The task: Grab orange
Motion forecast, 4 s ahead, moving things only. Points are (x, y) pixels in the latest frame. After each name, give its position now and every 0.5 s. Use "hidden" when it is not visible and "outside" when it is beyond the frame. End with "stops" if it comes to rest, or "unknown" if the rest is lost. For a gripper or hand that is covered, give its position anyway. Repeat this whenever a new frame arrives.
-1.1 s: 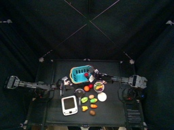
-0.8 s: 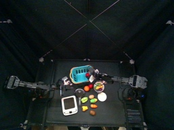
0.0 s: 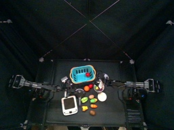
robot's left gripper: (75, 91) (80, 94) (85, 92) (87, 91) (87, 91) (87, 89) stops
robot's right gripper: (96, 81) (99, 82) (100, 82) stops

